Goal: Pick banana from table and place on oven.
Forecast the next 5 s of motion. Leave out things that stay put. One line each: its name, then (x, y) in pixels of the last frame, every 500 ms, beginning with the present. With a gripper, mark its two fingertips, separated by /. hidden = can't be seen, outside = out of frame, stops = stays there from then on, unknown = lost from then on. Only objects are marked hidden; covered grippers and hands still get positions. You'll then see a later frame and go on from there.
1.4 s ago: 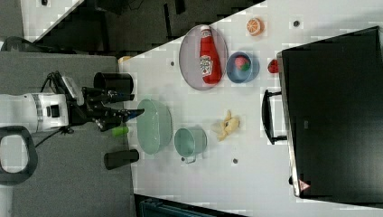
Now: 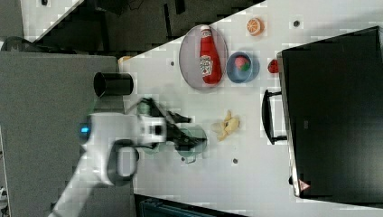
plush peeled banana: (227, 126) (227, 126) (225, 124) (224, 121) (216, 118) (175, 117) (135, 115) (208, 117) (291, 119) (330, 113) (330, 111)
black two-finger gripper: (207, 140)/(192, 120) (224, 138)/(209, 121) (225, 135)/(212, 121) (224, 131)/(214, 122) (217, 129)/(209, 122) (177, 130)/(167, 122) (137, 131)/(125, 122) (207, 134)/(195, 124) (287, 138)/(274, 127) (325, 132)/(311, 121) (273, 145)/(253, 127)

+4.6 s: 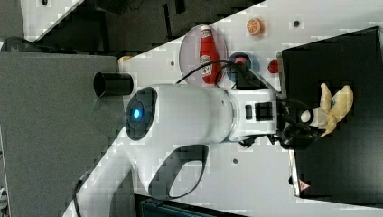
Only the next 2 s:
black two-finger gripper: (325, 130)/(311, 119) (266, 146)/(247, 127) (208, 150)/(192, 127) (150, 155)/(137, 127) (120, 158)/(108, 126)

